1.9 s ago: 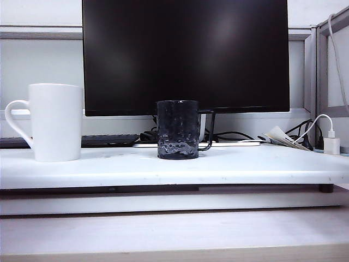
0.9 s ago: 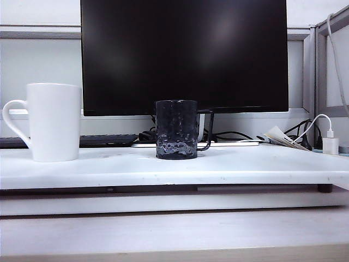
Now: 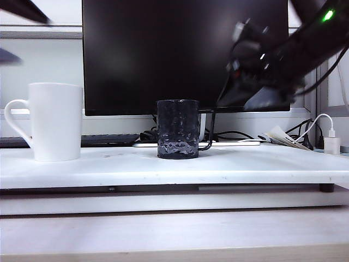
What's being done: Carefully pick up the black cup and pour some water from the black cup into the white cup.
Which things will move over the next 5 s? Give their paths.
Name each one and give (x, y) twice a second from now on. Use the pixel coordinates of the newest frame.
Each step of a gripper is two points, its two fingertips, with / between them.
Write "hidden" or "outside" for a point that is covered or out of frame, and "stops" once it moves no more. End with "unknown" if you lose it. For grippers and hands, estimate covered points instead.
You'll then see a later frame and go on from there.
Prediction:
black textured glass cup: (181, 129) (181, 129) (180, 129) (183, 122) (190, 107) (173, 74) (143, 32) (119, 63) (110, 67) (109, 60) (110, 63)
robot's left gripper: (19, 60)/(48, 23) (36, 64)/(73, 38) (35, 67)/(73, 41) (34, 73)/(72, 48) (32, 70)/(70, 47) (15, 44)/(55, 25) outside/(30, 28) outside/(1, 53) outside/(7, 59) outside/(7, 66) outside/(6, 69)
robot's right gripper: (218, 103)/(244, 107) (212, 113)/(239, 118) (198, 135)/(224, 141) (208, 126)/(213, 127) (212, 122)/(213, 122) (202, 47)/(203, 48) (154, 35)/(155, 35) (129, 64)/(130, 64) (128, 49)/(129, 48) (125, 41)/(126, 40) (122, 43)/(123, 42)

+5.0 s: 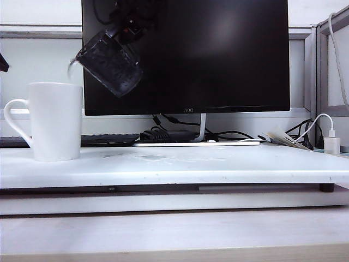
black textured glass cup: (110, 63) (103, 58) (100, 57) (101, 56) (102, 54) (103, 54) (99, 53) hidden (257, 23) (231, 103) (224, 127)
robot's left gripper: outside/(6, 69) outside/(6, 70) outside/(5, 73) outside/(4, 75) outside/(3, 77) outside/(2, 79) outside/(2, 79) outside outside outside outside
robot's right gripper: (121, 42)/(122, 41) (111, 34)/(112, 33) (108, 29)/(109, 28) (106, 29)/(107, 28) (106, 28)/(107, 26) (106, 27)/(107, 26) (119, 21)/(121, 20) outside outside (259, 99)/(261, 99) (250, 125)/(252, 125)

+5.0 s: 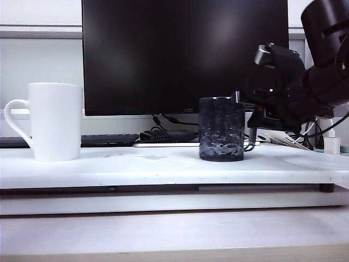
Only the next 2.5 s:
black textured glass cup: (224, 129) (209, 129) (207, 129) stops
robot's right gripper: (250, 126)/(252, 126) (238, 109)/(265, 115) outside outside outside outside

